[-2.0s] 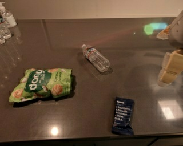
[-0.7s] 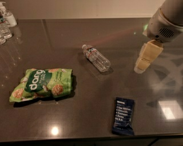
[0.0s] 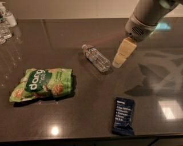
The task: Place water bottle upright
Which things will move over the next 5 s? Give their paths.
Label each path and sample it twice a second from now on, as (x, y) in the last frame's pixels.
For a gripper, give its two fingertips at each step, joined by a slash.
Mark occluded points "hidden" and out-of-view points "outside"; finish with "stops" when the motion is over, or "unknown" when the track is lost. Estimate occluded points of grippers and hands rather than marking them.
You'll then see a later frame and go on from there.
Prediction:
clear plastic water bottle: (96, 58) (96, 58) (96, 58) (96, 58) (96, 58) (96, 58) (96, 58) (98, 55) (98, 51) (97, 47) (97, 42)
robot gripper with yellow fingers: (115, 66)/(129, 33) (102, 62)/(121, 36) (91, 60)/(116, 39) (83, 59)/(109, 41) (78, 60)/(104, 43) (79, 61)/(104, 45) (82, 61)/(104, 47) (88, 57)/(99, 50) (88, 53)/(97, 46) (88, 49)/(95, 42) (87, 44)/(92, 37)

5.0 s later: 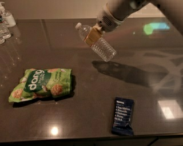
clear plastic water bottle: (97, 42) (96, 40) (97, 39) (99, 40) (101, 42) (102, 44) (103, 46) (102, 48) (103, 49) (103, 50) (104, 50)
robot gripper with yellow fingers: (87, 44)/(92, 37) (86, 42)/(91, 34) (88, 40)/(91, 31) (91, 41)/(95, 31) (94, 43)/(97, 33) (96, 46)/(100, 36) (97, 48)/(101, 38) (97, 49)/(101, 39) (97, 50)/(101, 41) (98, 51)/(102, 42) (97, 57)/(108, 38)

